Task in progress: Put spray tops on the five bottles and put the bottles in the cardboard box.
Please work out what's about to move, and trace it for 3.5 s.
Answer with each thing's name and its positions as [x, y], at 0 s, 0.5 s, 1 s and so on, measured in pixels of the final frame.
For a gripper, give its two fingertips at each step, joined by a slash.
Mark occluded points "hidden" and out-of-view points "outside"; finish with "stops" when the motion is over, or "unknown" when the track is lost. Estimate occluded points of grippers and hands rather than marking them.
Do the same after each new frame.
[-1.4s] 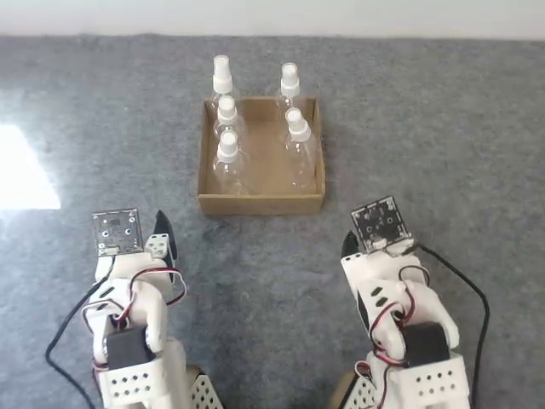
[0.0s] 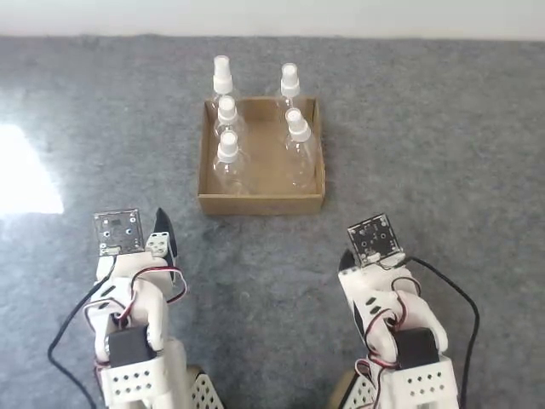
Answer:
left gripper: [161, 209]/[158, 208] [157, 220]/[154, 219] [152, 231]/[150, 230] [158, 242]/[155, 241] [203, 256]/[200, 255] [212, 259]/[209, 258] stops
right gripper: [346, 251]/[348, 249] [346, 256]/[349, 254] [347, 261]/[350, 259] stops

